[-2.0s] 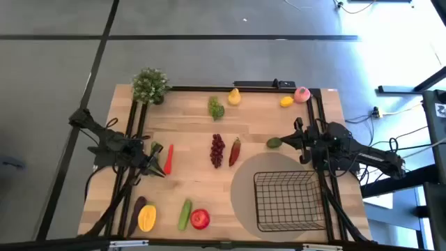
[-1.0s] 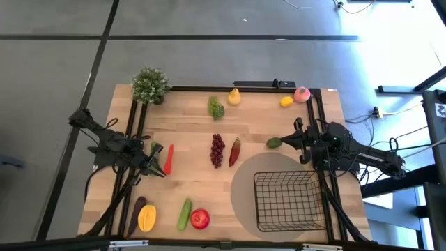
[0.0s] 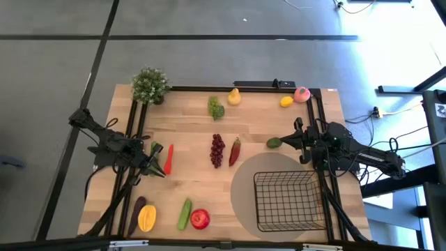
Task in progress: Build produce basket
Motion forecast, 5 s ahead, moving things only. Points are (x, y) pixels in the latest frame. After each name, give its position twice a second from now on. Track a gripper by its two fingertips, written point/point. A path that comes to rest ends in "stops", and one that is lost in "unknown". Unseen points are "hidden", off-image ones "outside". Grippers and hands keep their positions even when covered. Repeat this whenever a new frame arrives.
robot's left gripper: (165, 176)/(164, 177) (166, 175)/(165, 176) (170, 155)/(170, 156) (164, 125)/(165, 126) (170, 116)/(171, 117) (191, 112)/(192, 113) (213, 101)/(213, 102) (219, 98)/(220, 98) (221, 93)/(222, 94) (224, 82)/(225, 83) (232, 86)/(233, 86)
robot's right gripper: (280, 139)/(280, 139) (280, 139)/(280, 139) (280, 141)/(280, 141) (282, 146)/(282, 146) (282, 143)/(282, 143) (287, 136)/(287, 136) (283, 122)/(283, 122) (275, 114)/(275, 114) stops

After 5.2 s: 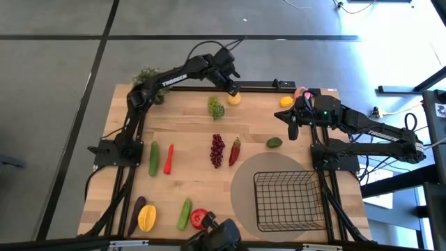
robot's left gripper: (232, 88)/(233, 89) (232, 82)/(233, 83) (234, 87)/(235, 88) (235, 88)/(236, 88) (235, 87)/(236, 87) (236, 86)/(236, 86) (236, 88)/(237, 89) (238, 88)/(238, 88) (239, 89)/(240, 89) (241, 89)/(241, 89) (243, 92)/(243, 92)

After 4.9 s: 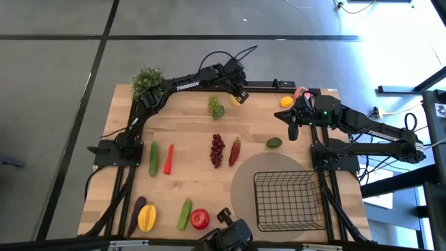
yellow pear: (237, 98) (239, 99) (240, 101) (242, 110) (246, 122) (256, 135) (263, 161) (270, 175) (275, 180) (274, 184) (270, 187)
robot's left gripper: (243, 91)/(243, 91) (243, 92)/(243, 92) (243, 91)/(243, 91) (244, 103)/(244, 103) (251, 116)/(251, 116) (258, 127)/(258, 127) (266, 156)/(266, 156) (274, 167)/(274, 167) (279, 174)/(279, 174) (280, 182)/(280, 182) (274, 186)/(274, 186)
robot's right gripper: (274, 115)/(274, 115) (274, 115)/(274, 115) (274, 115)/(274, 115) (282, 116)/(282, 116) (289, 120)/(289, 120) (290, 120)/(290, 120) (290, 123)/(290, 123) (292, 136)/(292, 136) (296, 147)/(296, 147) stops

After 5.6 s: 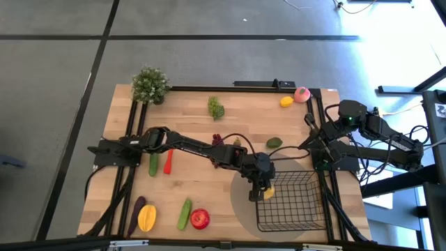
robot's left gripper: (271, 187)/(271, 187) (269, 184)/(269, 184) (269, 182)/(269, 183) (270, 178)/(270, 181) (265, 157)/(266, 161) (236, 146)/(238, 149) (211, 155)/(214, 158) (211, 153)/(214, 155) (209, 143)/(212, 145) (208, 113)/(211, 116) (206, 90)/(208, 93)
robot's right gripper: (297, 149)/(297, 149) (297, 149)/(297, 149) (297, 149)/(297, 149) (297, 149)/(297, 149) (306, 144)/(306, 144) (298, 140)/(298, 140) (292, 125)/(292, 125) (290, 125)/(290, 125) (285, 111)/(285, 111) (294, 99)/(294, 99) (292, 97)/(295, 96)

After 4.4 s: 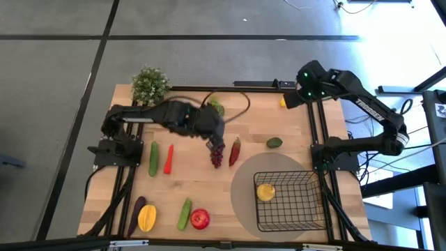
robot's left gripper: (208, 122)/(211, 125) (205, 93)/(207, 95) (211, 82)/(213, 85) (209, 77)/(210, 79) (207, 75)/(209, 77) (207, 75)/(209, 77) (207, 75)/(209, 77) (207, 75)/(209, 77) (208, 74)/(209, 77) (208, 72)/(209, 75) (218, 71)/(219, 73)
robot's right gripper: (294, 100)/(294, 100) (293, 96)/(294, 96) (301, 89)/(305, 89) (297, 85)/(302, 86) (298, 84)/(302, 84) (299, 85)/(303, 85) (300, 86)/(304, 86) (300, 87)/(304, 87) (301, 82)/(305, 82) (296, 84)/(300, 85) (294, 87)/(298, 88)

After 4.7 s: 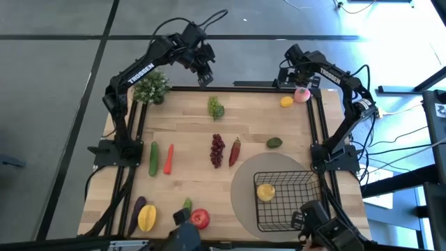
robot's left gripper: (211, 70)/(213, 73) (221, 74)/(222, 76) stops
robot's right gripper: (294, 85)/(298, 86) (295, 87)/(299, 87) (301, 87)/(305, 88) (298, 91)/(302, 91) (300, 97)/(304, 95) (300, 96)/(304, 95) (300, 95)/(303, 93) (301, 94)/(305, 93) stops

